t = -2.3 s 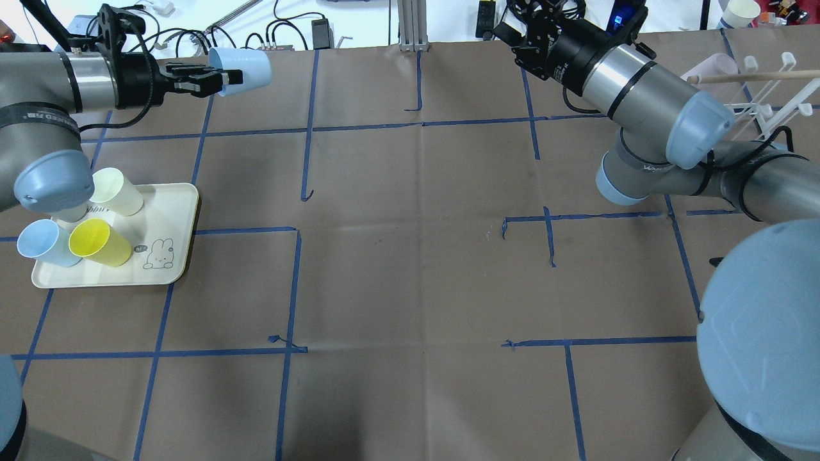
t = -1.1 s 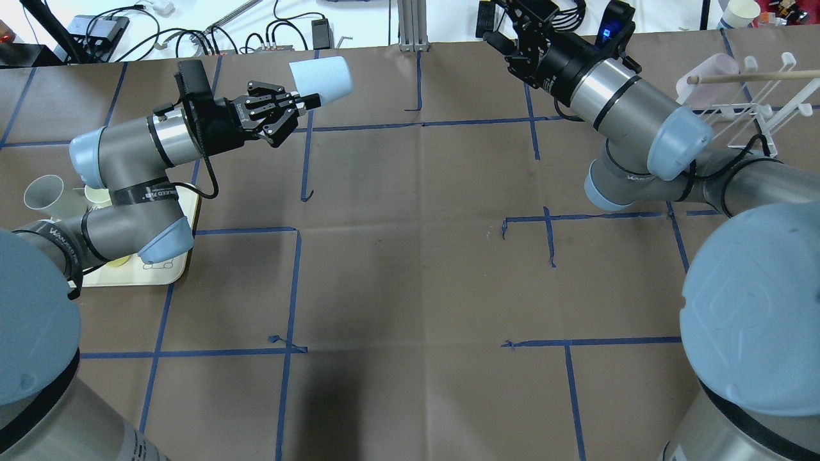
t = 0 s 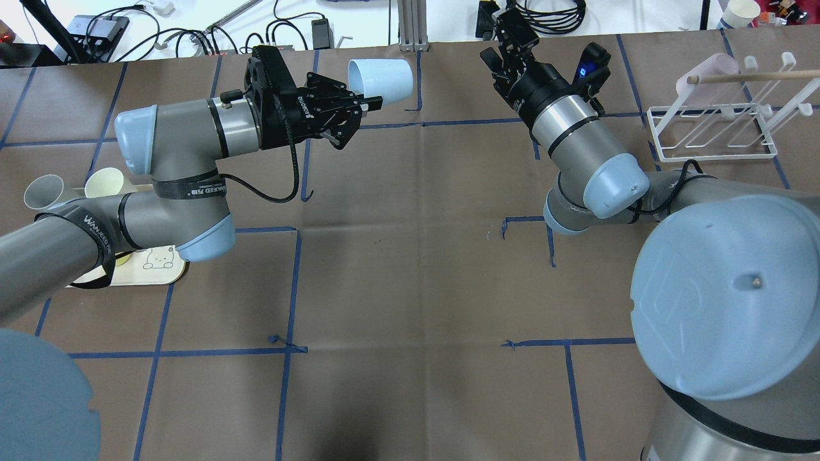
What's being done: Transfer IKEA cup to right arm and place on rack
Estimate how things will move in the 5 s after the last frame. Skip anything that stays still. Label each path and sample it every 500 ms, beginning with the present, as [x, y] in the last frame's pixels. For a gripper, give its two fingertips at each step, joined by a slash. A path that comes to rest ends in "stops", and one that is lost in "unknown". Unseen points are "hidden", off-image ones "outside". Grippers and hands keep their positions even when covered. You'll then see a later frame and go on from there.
light blue cup: [381, 81] [397, 91] [406, 99] stops
robot's left gripper: [381, 101]/[382, 102] [399, 110]/[400, 111] [406, 117]/[406, 119] stops
robot's right gripper: [487, 7]/[485, 49] [487, 12]/[481, 56] [483, 24]/[477, 67] [454, 52]/[452, 93] [454, 66]/[449, 107] [444, 66]/[438, 108] [428, 69]/[423, 112] [417, 67]/[413, 110] [418, 64]/[414, 107] [414, 68]/[410, 111] [412, 69]/[408, 108]

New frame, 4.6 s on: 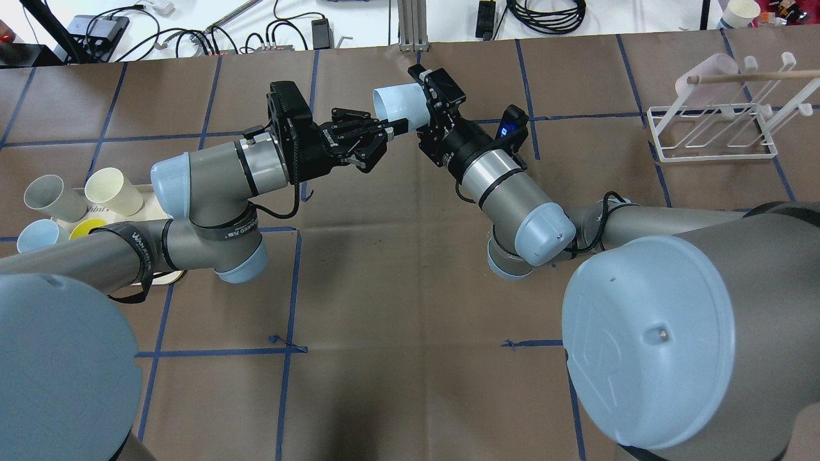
light blue cup: [405, 105] [405, 105] [404, 104] [406, 104] [425, 95] [449, 85] [511, 73] [574, 59] [646, 49] [680, 37] [700, 26]
robot's left gripper: [406, 122]/[407, 123] [406, 122]/[407, 123] [406, 120]/[407, 122] [391, 108]/[409, 128] [330, 85]/[356, 105] [293, 74]/[319, 84] [271, 61]/[300, 60] [271, 61]/[310, 52] [253, 94]/[300, 85] [222, 125]/[274, 117] [196, 147]/[254, 139]
robot's right gripper: [414, 68]/[410, 111] [411, 70]/[408, 107] [407, 72]/[406, 101] [407, 72]/[405, 99] [410, 68]/[408, 95] [451, 46]/[451, 72] [500, 35]/[509, 49] [558, 33]/[572, 29] [632, 26]/[644, 13] [666, 16]/[684, 3] [676, 7]/outside

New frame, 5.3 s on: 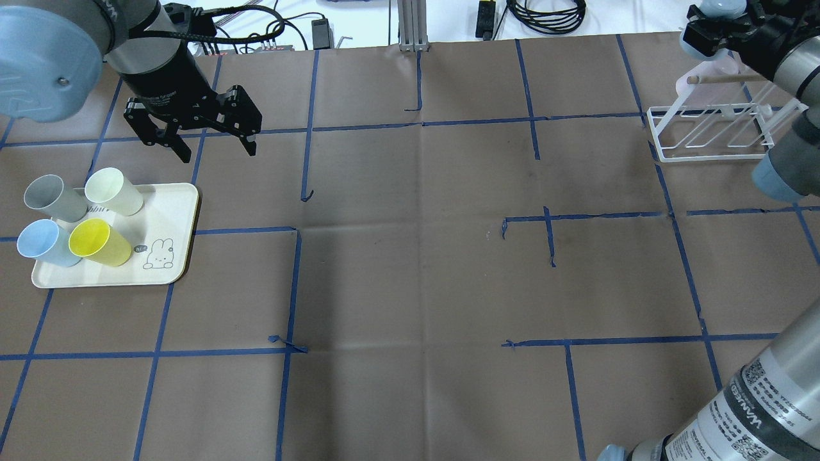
light blue cup: [712, 22] [768, 21] [800, 28] [812, 34] [805, 35] [797, 38] [788, 49] [780, 64] [773, 76] stops
robot's right gripper: [690, 8]/outside [754, 2]/outside [807, 4]/outside [806, 11]/outside [793, 15]/outside [778, 18]/[810, 11] [773, 23]/[805, 17] [773, 27]/[806, 21] [771, 27]/outside [784, 8]/outside outside

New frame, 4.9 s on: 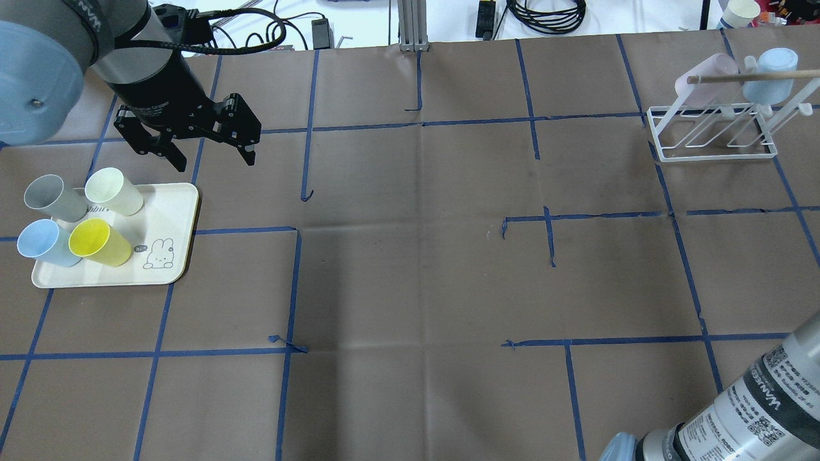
robot's right gripper: outside outside outside [665, 25]/[722, 20] [593, 73]/[655, 64] [542, 114]/[609, 110] [550, 160]/[623, 161] [553, 176]/[626, 177] stops

